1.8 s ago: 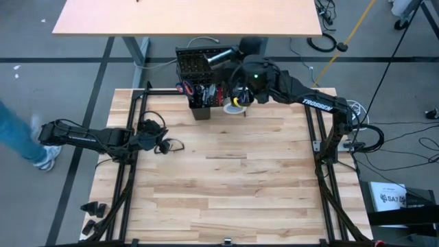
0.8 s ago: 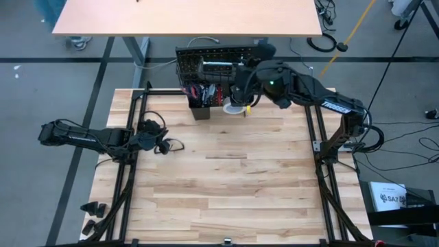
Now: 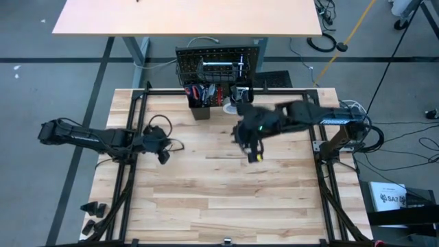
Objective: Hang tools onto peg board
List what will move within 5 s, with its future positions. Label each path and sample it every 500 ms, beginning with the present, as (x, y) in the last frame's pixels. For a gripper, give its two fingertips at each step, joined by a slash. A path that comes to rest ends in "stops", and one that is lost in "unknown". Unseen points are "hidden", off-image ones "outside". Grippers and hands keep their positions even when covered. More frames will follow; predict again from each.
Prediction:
clear safety glasses with black frame: (170, 145) (170, 145) (171, 149) (184, 152) (198, 152) stops
robot's left gripper: (172, 142)/(172, 142) (166, 137)/(171, 142) (163, 144)/(167, 149) (176, 151)/(176, 152) (203, 154)/(203, 154) (202, 154)/(202, 154) (201, 155)/(201, 155) (199, 156)/(199, 156) stops
robot's right gripper: (232, 140)/(231, 134) (238, 152)/(237, 147) (250, 149)/(250, 144) (247, 155)/(247, 151) (228, 179)/(226, 174) (206, 166)/(204, 163) (204, 155)/(201, 152) (207, 148)/(204, 145) (208, 152)/(205, 150) (207, 152)/(204, 149) (204, 148)/(204, 148)

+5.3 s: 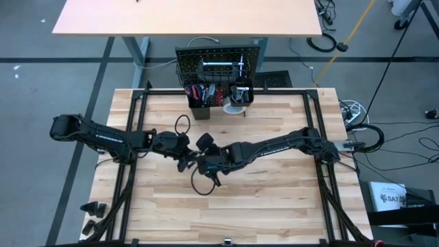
clear safety glasses with black frame: (198, 154) (211, 155) (205, 115) (212, 85) (218, 56) (220, 62) (221, 68) (223, 74) stops
robot's left gripper: (198, 156)/(198, 158) (193, 146)/(194, 152) (188, 138)/(190, 144) (187, 137)/(189, 143) (186, 133)/(189, 139) (186, 132)/(189, 138) (186, 132)/(189, 138) (186, 132)/(189, 138) (186, 127)/(188, 134) (176, 123)/(177, 131) (168, 125)/(169, 133)
robot's right gripper: (208, 149)/(208, 149) (220, 152)/(220, 152) (216, 114)/(216, 114) (226, 57)/(226, 57) (229, 60)/(230, 60) (229, 63)/(230, 60) (233, 65)/(235, 56) (240, 77)/(242, 68) (248, 104)/(248, 96) (254, 123)/(254, 115) (255, 135)/(255, 127)

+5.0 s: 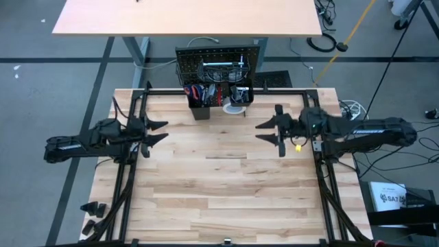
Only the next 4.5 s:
robot's left gripper: (168, 125)/(169, 133) (167, 127)/(168, 135) (171, 129)/(172, 136) (173, 130)/(174, 137) (175, 135)/(175, 142) stops
robot's right gripper: (255, 135)/(255, 127) (266, 137)/(266, 130) (272, 139)/(273, 133) (276, 142)/(276, 136) stops

